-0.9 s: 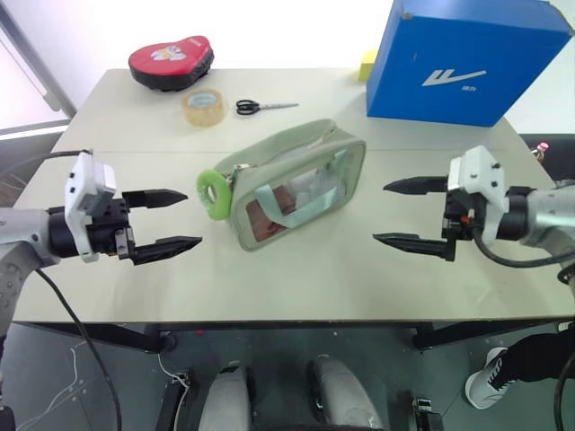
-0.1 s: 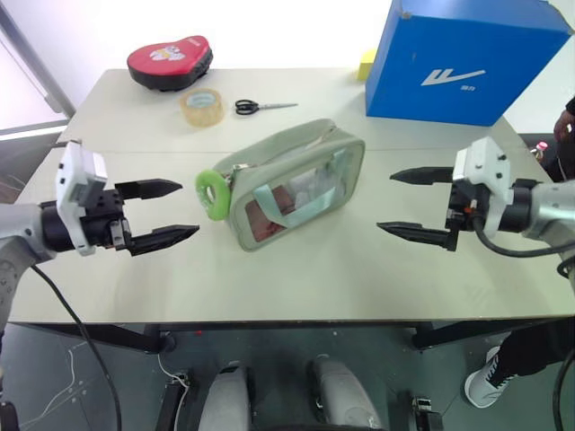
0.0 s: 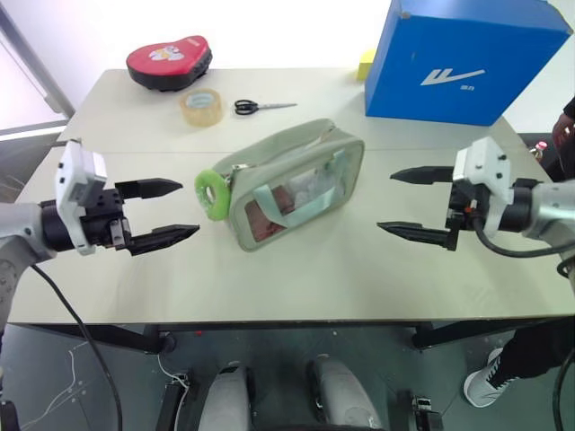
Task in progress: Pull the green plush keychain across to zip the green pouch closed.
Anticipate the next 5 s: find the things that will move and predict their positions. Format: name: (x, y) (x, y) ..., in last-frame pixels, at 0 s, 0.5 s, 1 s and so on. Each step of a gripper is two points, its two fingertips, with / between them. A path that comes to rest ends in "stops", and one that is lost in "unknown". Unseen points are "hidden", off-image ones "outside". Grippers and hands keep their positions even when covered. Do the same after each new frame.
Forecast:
green zippered pouch: (291, 184) (286, 184) (286, 184) (296, 185) (298, 200) (296, 201) (295, 202) stops
green plush ring keychain: (213, 194) (208, 196) (208, 196) (209, 154) (215, 174) (212, 179) (209, 183) (208, 184) (208, 181) (217, 148) (259, 168)
left gripper: (183, 186)/(200, 227) (190, 159)/(206, 205) (196, 175)/(213, 218) (195, 174)/(213, 218) (199, 178)/(215, 223) (192, 175)/(208, 217) (186, 172)/(202, 212) (186, 168)/(199, 197) (204, 174)/(206, 181) (212, 138)/(214, 142) (243, 136)/(262, 162)
right gripper: (389, 177)/(376, 224) (363, 119)/(353, 177) (288, 157)/(292, 188) (305, 154)/(298, 171) (304, 183)/(298, 199) (329, 185)/(323, 201) (355, 188)/(348, 202) (363, 187)/(357, 200) (362, 185)/(356, 197) (361, 181)/(355, 194) (359, 181)/(353, 195)

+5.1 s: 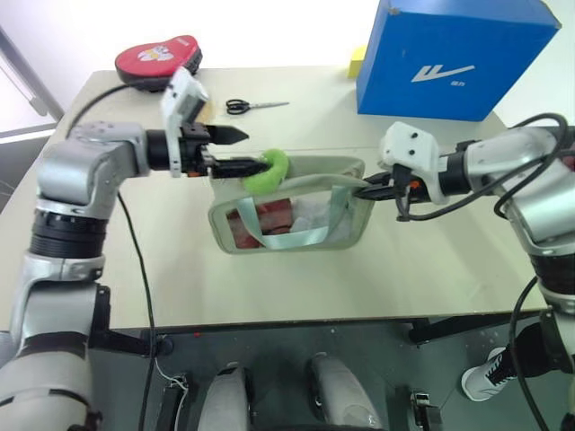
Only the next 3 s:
green zippered pouch: (290, 204) (292, 203) (293, 205) (298, 205) (302, 205) (304, 203) (305, 214)
green plush ring keychain: (267, 172) (263, 161) (262, 163) (266, 163) (267, 154) (344, 141) (416, 217)
left gripper: (250, 136)/(271, 166) (217, 166)/(226, 206) (227, 194)/(233, 204) (232, 190)/(237, 201) (233, 190)/(239, 201) (233, 192)/(238, 203) (232, 197)/(238, 207)
right gripper: (358, 181)/(352, 195) (358, 180)/(352, 192) (359, 181)/(354, 194) (315, 105)/(318, 171) (267, 151)/(265, 171) (349, 137)/(345, 150) (419, 211)/(417, 219)

